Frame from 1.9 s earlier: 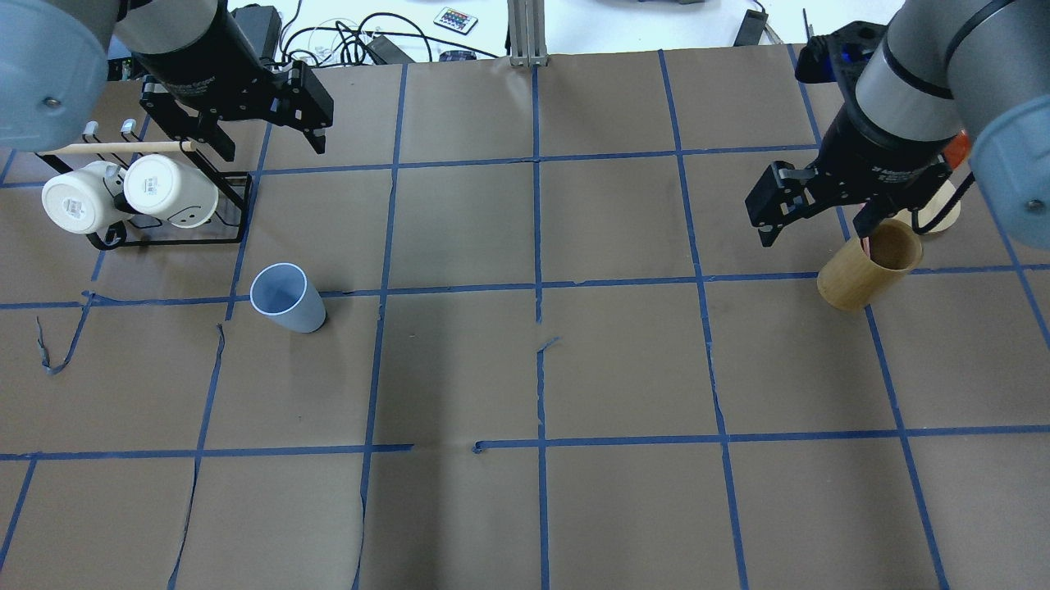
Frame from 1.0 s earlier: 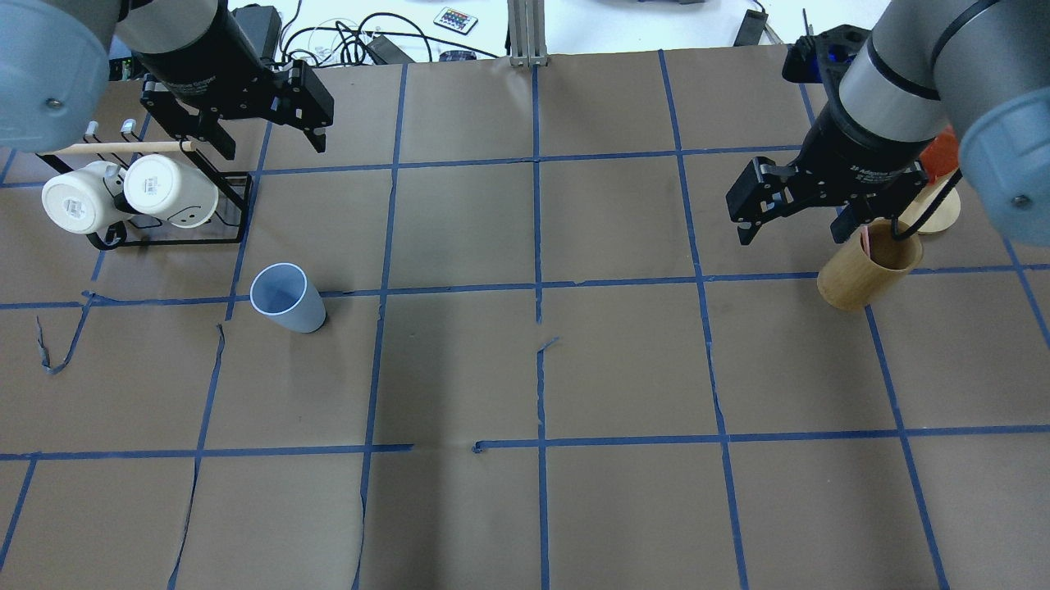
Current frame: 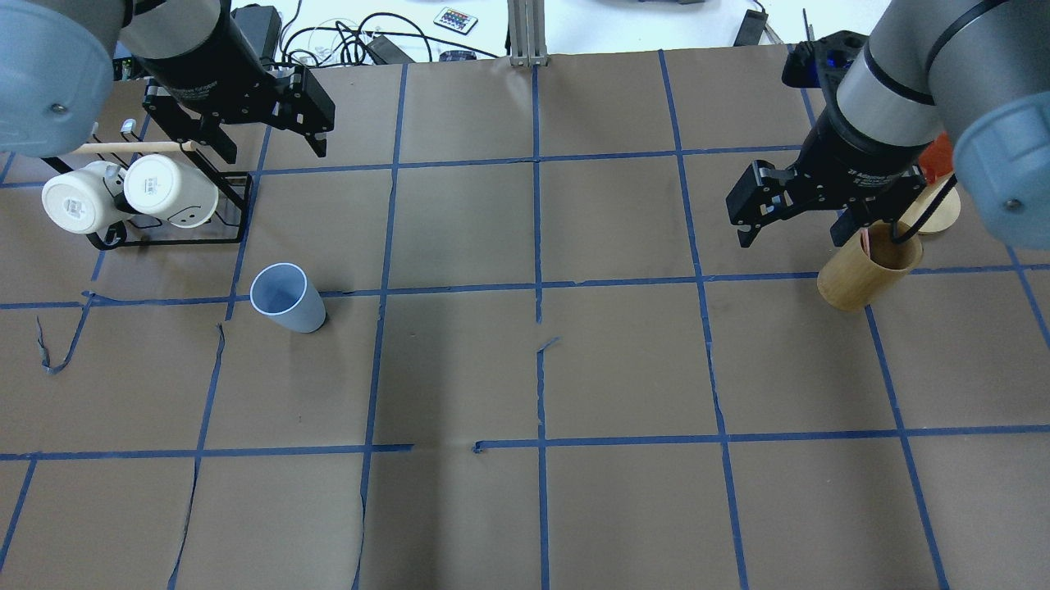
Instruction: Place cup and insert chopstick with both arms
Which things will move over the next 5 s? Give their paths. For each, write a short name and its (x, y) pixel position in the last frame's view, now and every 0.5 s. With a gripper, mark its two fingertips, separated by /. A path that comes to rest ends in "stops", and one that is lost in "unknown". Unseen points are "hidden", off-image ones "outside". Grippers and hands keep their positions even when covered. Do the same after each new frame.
light blue cup: (289, 298) (289, 298) (289, 298) (289, 298) (289, 298) (295, 295) (313, 287) (374, 279) (499, 280) (531, 299) (536, 302)
pink chopstick: (865, 233) (865, 233) (865, 233) (865, 233) (865, 233) (865, 231) (867, 228) (877, 215) (901, 171) (868, 122) (798, 102)
bamboo holder cup: (868, 265) (868, 265) (868, 265) (868, 265) (868, 265) (865, 268) (856, 274) stops
robot's left gripper: (237, 156)/(319, 149) (209, 174)/(288, 172) (175, 244)/(242, 242) (199, 284)/(261, 280) (214, 297)/(272, 293) (242, 303)/(271, 300) (284, 290)/(287, 289) (400, 271)/(403, 270) (486, 293)/(489, 293) (506, 309)/(509, 308) (501, 290)/(532, 282)
robot's right gripper: (746, 238)/(831, 238) (787, 196)/(873, 187) (801, 180)/(878, 166) (842, 189)/(909, 176) (842, 192)/(895, 182) (848, 184)/(867, 181) (864, 169)/(871, 168) (887, 140)/(895, 139) (913, 81)/(922, 79) (897, 35)/(906, 34) (818, 7)/(827, 8)

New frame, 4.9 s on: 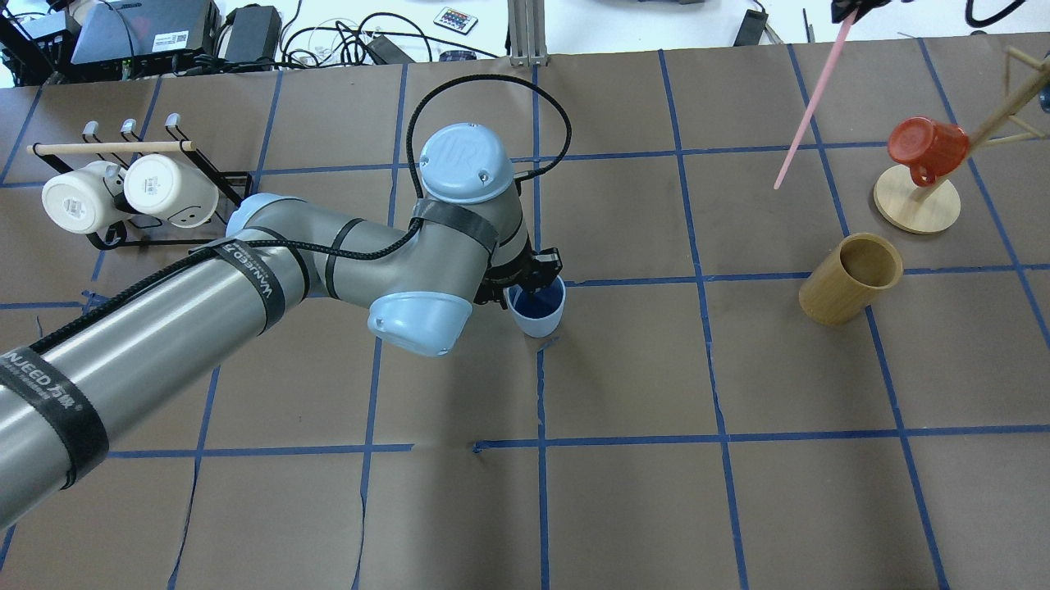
pink chopstick: (814, 100) (723, 111) (632, 123) (565, 162) (544, 212) (539, 231) (547, 270) (558, 274) (568, 274) stops
robot's left gripper: (504, 299)/(526, 293) (428, 231)/(492, 221) (263, 201)/(337, 204) (217, 198)/(299, 202) (216, 175)/(302, 173) (231, 187)/(316, 177) (232, 180)/(316, 170) (233, 181)/(317, 170) stops
robot's right gripper: (838, 13)/(847, 13) (732, 1)/(741, 2) (649, 36)/(658, 37) (569, 96)/(577, 96) (545, 148)/(553, 148) (536, 165)/(544, 165) (517, 168)/(557, 170) (528, 132)/(610, 135) (661, 126)/(747, 130) (736, 160)/(825, 164) (756, 196)/(848, 198)

